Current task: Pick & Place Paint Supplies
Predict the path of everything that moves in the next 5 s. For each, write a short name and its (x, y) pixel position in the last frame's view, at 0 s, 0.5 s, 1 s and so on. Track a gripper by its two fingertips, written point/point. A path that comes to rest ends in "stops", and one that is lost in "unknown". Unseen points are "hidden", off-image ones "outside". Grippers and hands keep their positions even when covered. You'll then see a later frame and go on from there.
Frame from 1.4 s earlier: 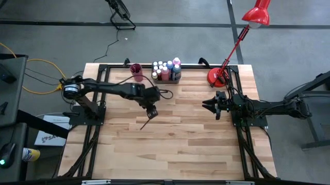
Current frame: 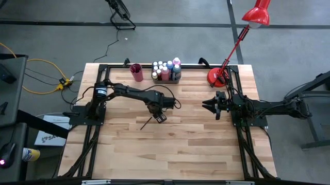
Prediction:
thin dark paintbrush: (148, 121) (147, 120) (147, 115) hidden hidden hidden hidden hidden (137, 70) stops
robot's left gripper: (154, 111)/(156, 114) (155, 112)/(156, 113) (156, 109)/(156, 109) (153, 80)/(153, 80) (148, 64)/(148, 64) (148, 56)/(148, 56) (144, 58)/(144, 58) (138, 58)/(140, 60) (144, 71)/(147, 76) (153, 105)/(153, 107) (145, 110)/(145, 110)

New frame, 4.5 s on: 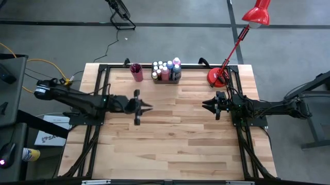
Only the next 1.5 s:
robot's left gripper: (153, 105)/(153, 107) (145, 110)/(145, 110) (135, 112)/(135, 112) (130, 110)/(130, 110)

